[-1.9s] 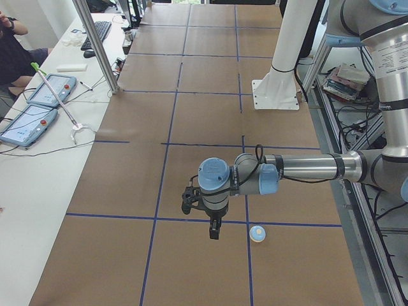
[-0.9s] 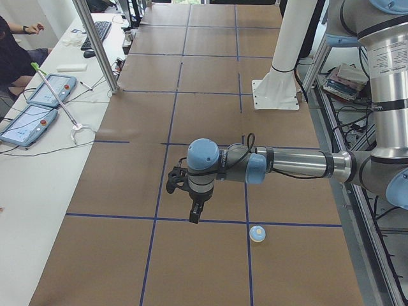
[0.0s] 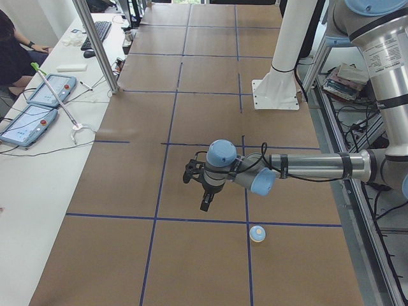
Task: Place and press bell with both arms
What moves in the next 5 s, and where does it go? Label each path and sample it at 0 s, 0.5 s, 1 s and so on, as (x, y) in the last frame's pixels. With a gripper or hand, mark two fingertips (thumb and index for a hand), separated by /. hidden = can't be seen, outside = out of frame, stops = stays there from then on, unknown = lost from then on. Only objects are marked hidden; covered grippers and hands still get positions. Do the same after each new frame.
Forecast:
small blue bell: (257, 233) (257, 233) (257, 233) (257, 233) (257, 233) (257, 233) (257, 233) (252, 227) (237, 210) (223, 193) (209, 169)
robot's left gripper: (205, 208)/(213, 189) (231, 213)/(237, 194) (244, 226)/(251, 208) (250, 238)/(257, 220) (253, 242)/(260, 224) (253, 243)/(259, 225) (253, 243)/(260, 225) (254, 240)/(258, 227) (241, 229)/(246, 217) (222, 208)/(227, 195) (205, 174)/(210, 163)

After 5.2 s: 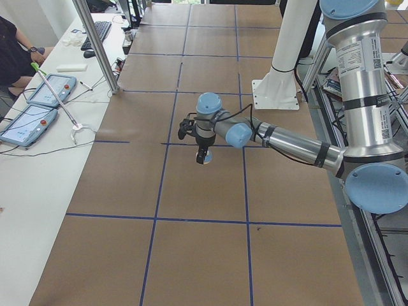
small blue bell: (205, 157) (199, 124) (193, 99) (185, 91) (182, 89) (184, 91) (183, 91) (183, 92) hidden hidden hidden
human hand with wristwatch: (43, 54)/(46, 52) (41, 59)/(44, 59) (39, 63)/(42, 65) (39, 64)/(41, 66) outside outside outside (50, 51)/(54, 48) stops
robot's left gripper: (201, 162)/(204, 151) (192, 128)/(195, 118) (193, 103)/(193, 95) (184, 92)/(183, 86) (184, 93)/(183, 87) (184, 93)/(183, 86) (181, 90)/(179, 81) (175, 91)/(175, 81) (175, 112)/(179, 101) (166, 146)/(175, 132) (169, 188)/(177, 170)
robot's right gripper: (214, 4)/outside (214, 4)/outside (214, 4)/outside (214, 4)/outside (214, 4)/outside (214, 4)/outside (213, 4)/outside (212, 4)/(211, 0) (205, 7)/(203, 3) (198, 17)/(194, 12) (193, 31)/(190, 27)

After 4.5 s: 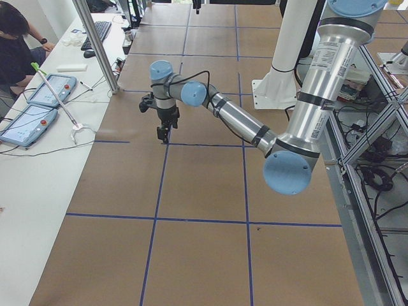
robot's left gripper: (166, 143)/(175, 129) (168, 185)/(177, 167) (176, 208)/(183, 187) (177, 210)/(184, 188) (177, 207)/(184, 185) (178, 207)/(184, 185) (178, 207)/(184, 185) (178, 207)/(184, 185) (178, 208)/(184, 186) (179, 210)/(185, 188) (182, 216)/(187, 194)
robot's right gripper: (198, 16)/(195, 11) (193, 30)/(190, 25) (189, 49)/(188, 43) (181, 72)/(181, 65) (181, 82)/(181, 82) (182, 86)/(182, 86) (182, 89)/(182, 89) (183, 90)/(183, 90) (182, 89)/(182, 89) (176, 81)/(176, 80) (170, 68)/(171, 62)

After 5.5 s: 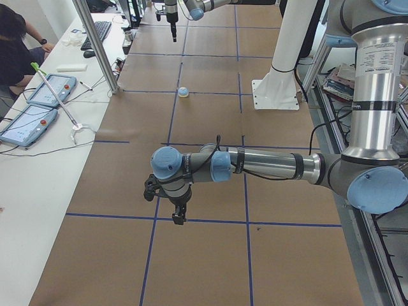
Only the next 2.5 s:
robot's left gripper: (184, 220)/(189, 197) (191, 227)/(195, 204) stops
robot's right gripper: (176, 43)/(175, 37) (191, 24)/(188, 18) (205, 6)/(203, 0) (210, 4)/outside stops

